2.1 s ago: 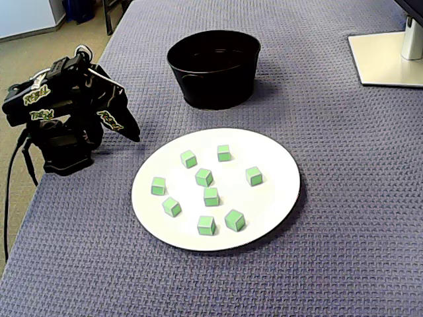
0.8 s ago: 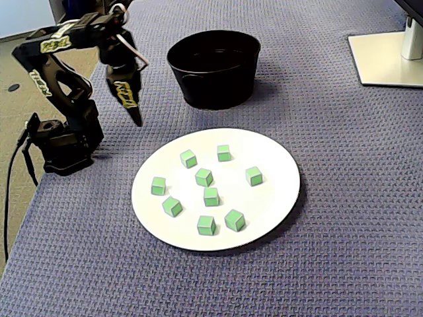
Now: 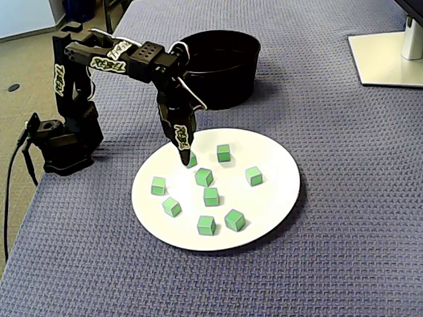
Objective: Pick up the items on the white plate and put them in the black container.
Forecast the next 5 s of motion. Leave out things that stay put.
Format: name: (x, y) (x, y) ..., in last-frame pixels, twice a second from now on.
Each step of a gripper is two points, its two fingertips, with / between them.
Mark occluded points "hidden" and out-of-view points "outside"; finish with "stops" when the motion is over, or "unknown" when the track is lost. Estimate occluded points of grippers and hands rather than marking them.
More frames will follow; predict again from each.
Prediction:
small green cube: (189, 159) (189, 159) (188, 135) (196, 98) (212, 67) hidden hidden hidden hidden hidden hidden
small green cube: (223, 153) (223, 153) (223, 153) (223, 153) (223, 153) (223, 153) (223, 153) (223, 153) (221, 137) (215, 90) (209, 42)
gripper: (188, 167)/(187, 151) (193, 171)/(192, 162) (187, 166)/(187, 164) (206, 52)/(207, 50) (214, 57)/(215, 56) (210, 49)/(225, 35) (204, 116)/(230, 110) (201, 156)/(229, 162) (207, 158)/(224, 160) (209, 156)/(212, 156) (207, 29)/(209, 27)

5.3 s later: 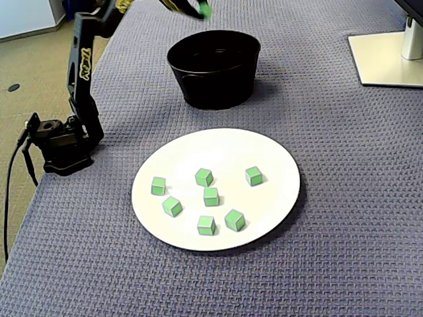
small green cube: (205, 11) (198, 63) hidden hidden hidden hidden hidden hidden hidden hidden hidden
gripper: (203, 18)/(204, 17) (196, 54)/(201, 47) (191, 70)/(201, 48) (154, 151)/(165, 124) (146, 176)/(159, 148) (153, 184)/(165, 156) (152, 190)/(162, 165) (151, 191)/(155, 182) (147, 190)/(147, 189) (148, 192)/(155, 172) (158, 200)/(165, 180)

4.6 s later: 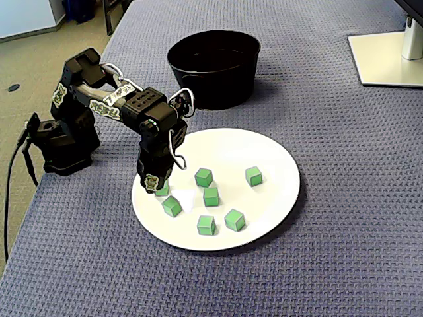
small green cube: (162, 188) (162, 188) (162, 184) (172, 154) (215, 43) (234, 22) (229, 46) (225, 69) stops
gripper: (149, 193)/(157, 173) (159, 200)/(166, 182) (157, 198)/(158, 196) (163, 183)/(164, 181) (222, 26)/(223, 24) (235, 39)/(236, 37) (216, 58)/(229, 44) (194, 111)/(211, 94) (182, 186)/(202, 168) (191, 188)/(210, 170) (200, 189)/(217, 171)

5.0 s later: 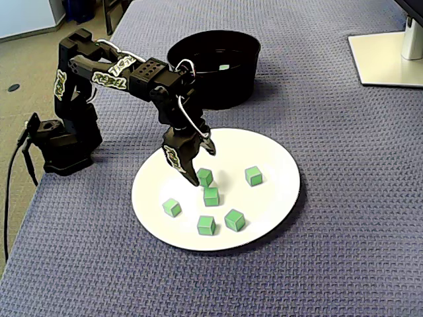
small green cube: (204, 177) (204, 177) (204, 178) (205, 153) (207, 111) (209, 69) hidden hidden hidden hidden hidden
gripper: (200, 189)/(217, 171) (202, 190)/(214, 177) (203, 191)/(204, 189) (198, 177)/(200, 175) (203, 59)/(205, 58) (205, 62)/(206, 61) (200, 67)/(212, 53) (168, 101)/(197, 82) (132, 179)/(171, 165) (136, 208)/(171, 193) (142, 215)/(174, 198)

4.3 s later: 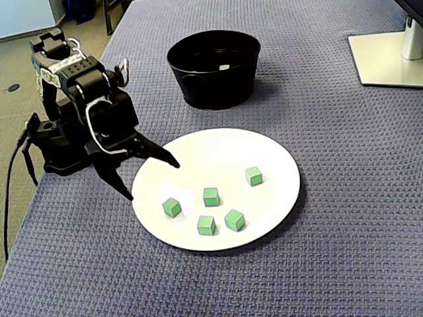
small green cube: (172, 207) (172, 207) (172, 207) (172, 207) (171, 209) (170, 210) (182, 130) (201, 27) (205, 46) (211, 62) (215, 69)
gripper: (132, 201)/(171, 187) (141, 215)/(173, 199) (145, 221)/(176, 203) (153, 222)/(181, 205) (163, 223)/(187, 207) (166, 226)/(169, 225) (159, 202)/(162, 200) (202, 38)/(204, 36) (214, 39)/(215, 38) (204, 54)/(207, 40) (208, 100)/(216, 83)

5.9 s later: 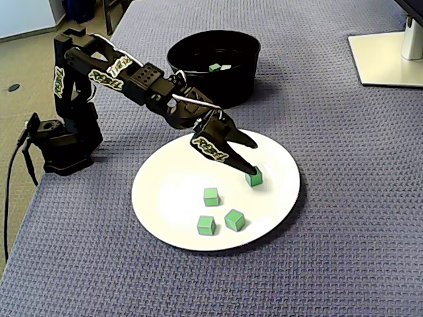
small green cube: (254, 176) (254, 176) (254, 178) (252, 158) (233, 59) (200, 25) (206, 62) hidden hidden hidden hidden
gripper: (261, 174)/(271, 154) (262, 178)/(270, 159) (262, 189)/(268, 176) (261, 186)/(262, 184) (232, 39)/(233, 36) (198, 34)/(199, 32) (197, 58)/(208, 47) (188, 57)/(206, 34) (169, 147)/(201, 147) (181, 191)/(212, 196) (186, 201)/(208, 204)

